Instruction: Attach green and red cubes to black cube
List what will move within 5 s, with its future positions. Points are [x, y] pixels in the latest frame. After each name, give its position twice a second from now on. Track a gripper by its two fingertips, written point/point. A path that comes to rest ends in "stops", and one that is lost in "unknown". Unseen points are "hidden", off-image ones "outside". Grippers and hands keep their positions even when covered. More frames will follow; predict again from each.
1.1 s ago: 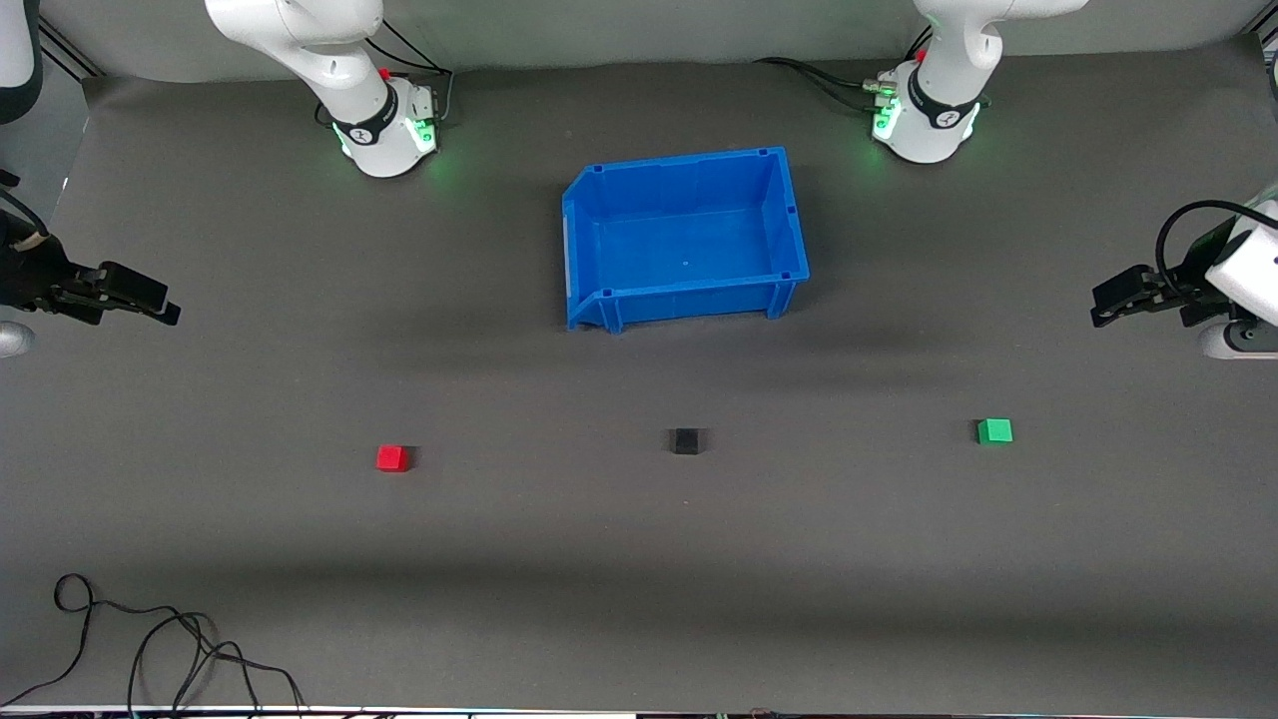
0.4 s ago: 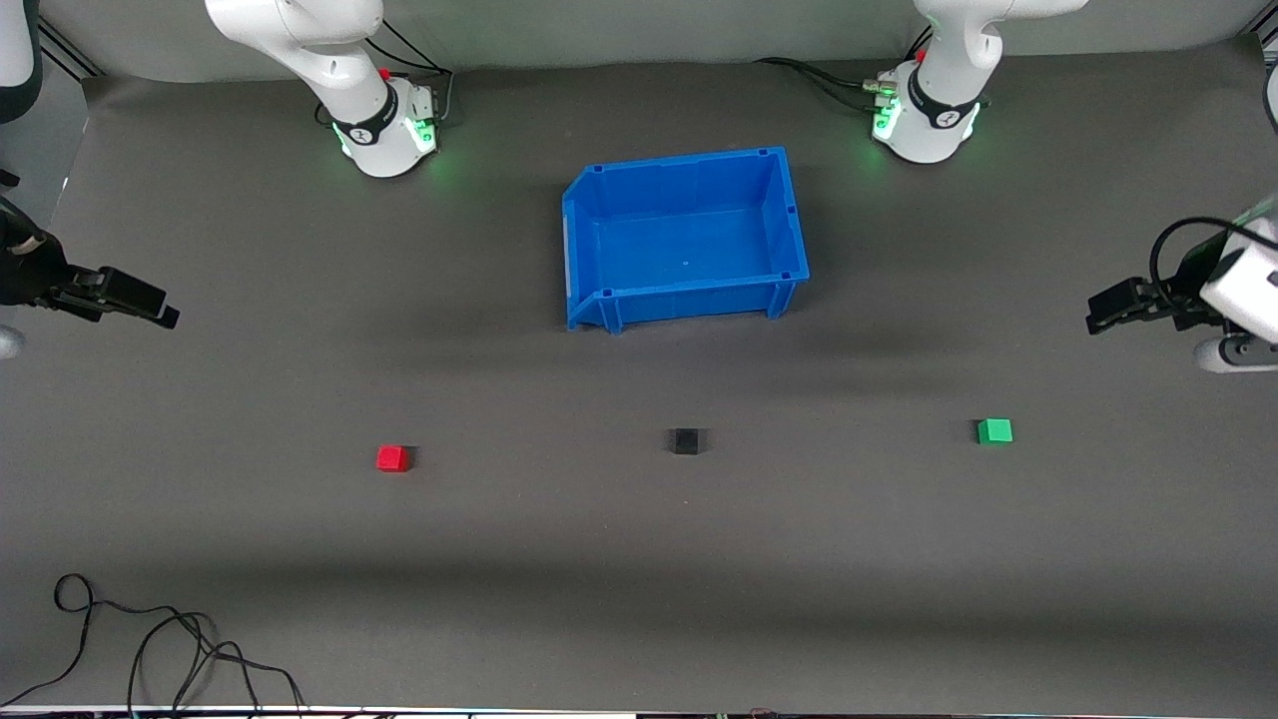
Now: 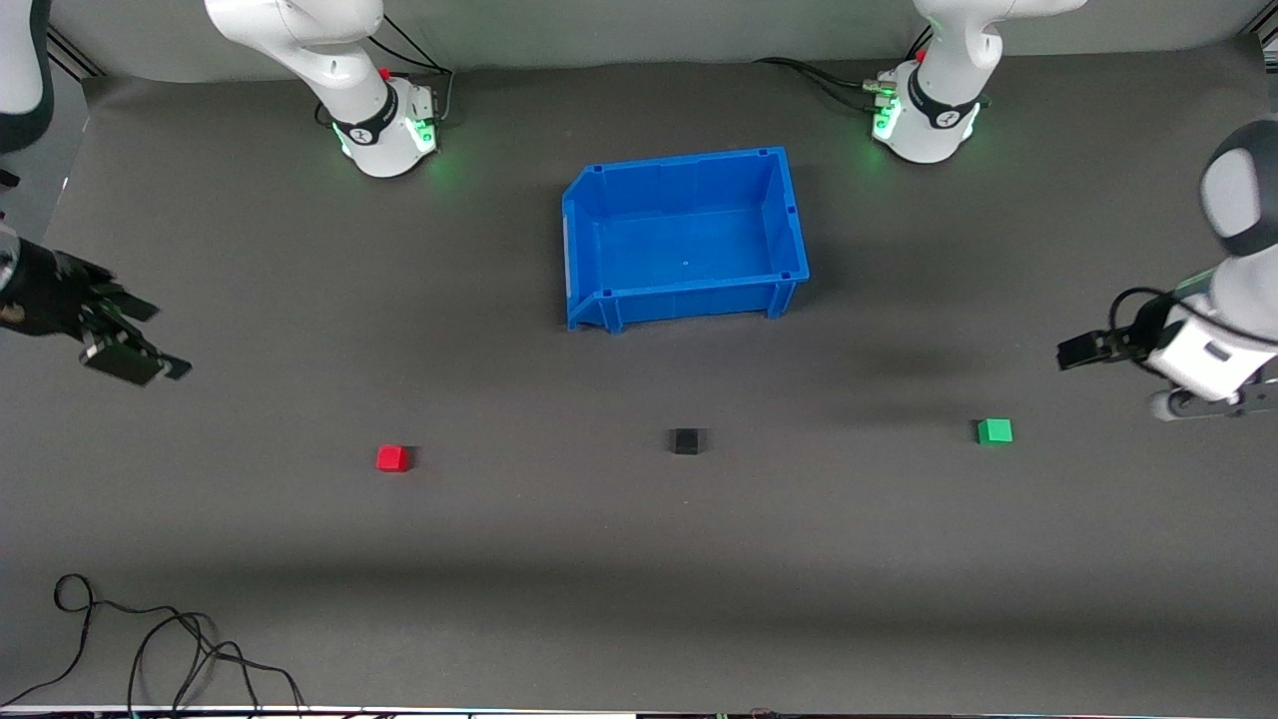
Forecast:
red cube: [393, 457] [393, 457] [393, 457] [393, 457] [392, 459] [390, 463] [481, 463] [584, 462] [648, 453] [661, 443] [665, 439]
green cube: [994, 431] [994, 431] [994, 431] [994, 431] [990, 434] [974, 441] [910, 442] [841, 443] [770, 445] [717, 436] [717, 437]
robot's left gripper: [1064, 362]/[1133, 354] [1011, 404]/[1068, 398] [977, 432]/[1023, 431] [980, 446]/[1010, 445] [977, 445]/[998, 444] [970, 454]/[990, 448] [907, 473]/[919, 456] [855, 462]/[856, 440] [775, 459]/[773, 437] [724, 447]/[722, 427] [723, 450]/[721, 430]
robot's right gripper: [153, 317]/[184, 369] [268, 358]/[274, 424] [349, 418]/[347, 475] [381, 435]/[377, 488] [392, 444]/[390, 475] [392, 453]/[390, 475] [441, 467]/[438, 491] [585, 460]/[581, 484] [651, 445]/[648, 467] [662, 438]/[659, 459] [666, 432]/[665, 453]

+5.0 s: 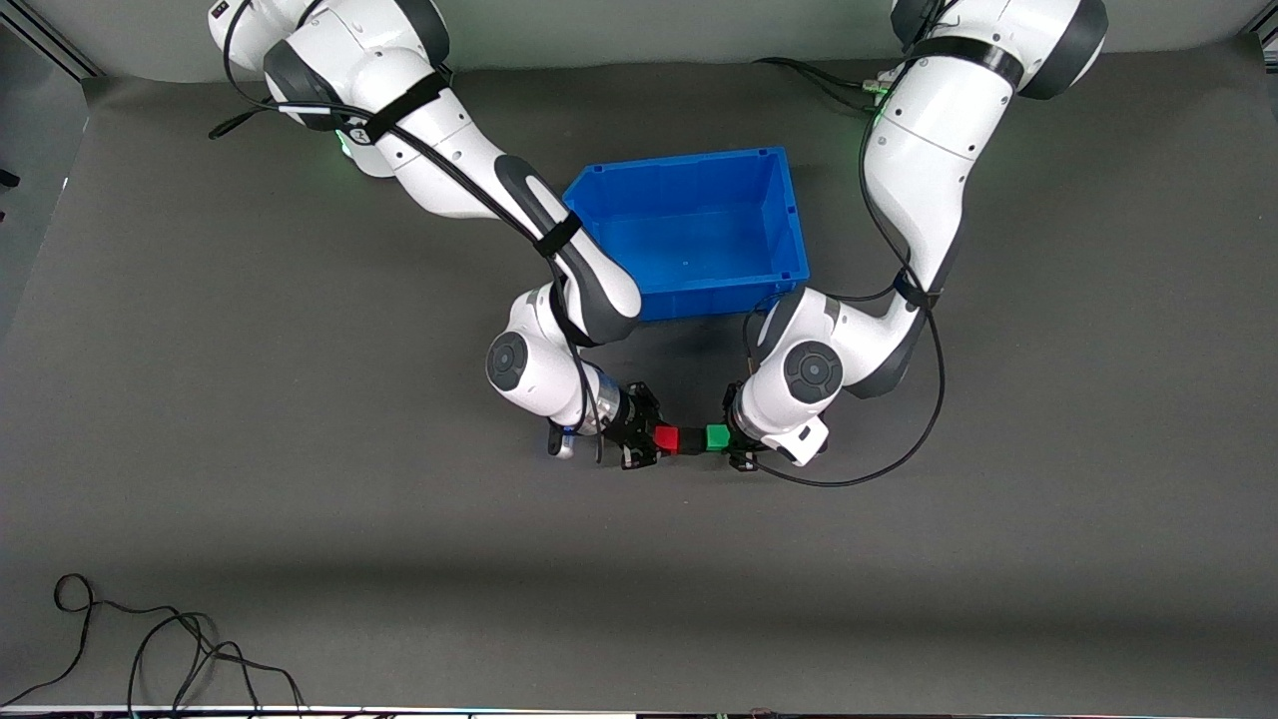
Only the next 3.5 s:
robot's left gripper: [724, 450]/[721, 429] [720, 452]/[717, 432] [731, 488]/[726, 434] [840, 479]/[862, 422] [961, 435]/[1014, 401] [1040, 369]/[1112, 357] [1085, 348]/[1166, 345] [1091, 345]/[1169, 342]
robot's right gripper: [666, 432]/[665, 453] [668, 419]/[667, 460] [642, 425]/[642, 480] [546, 411]/[561, 470] [385, 380]/[428, 428] [214, 360]/[278, 387] [100, 343]/[176, 348] [86, 332]/[164, 328]

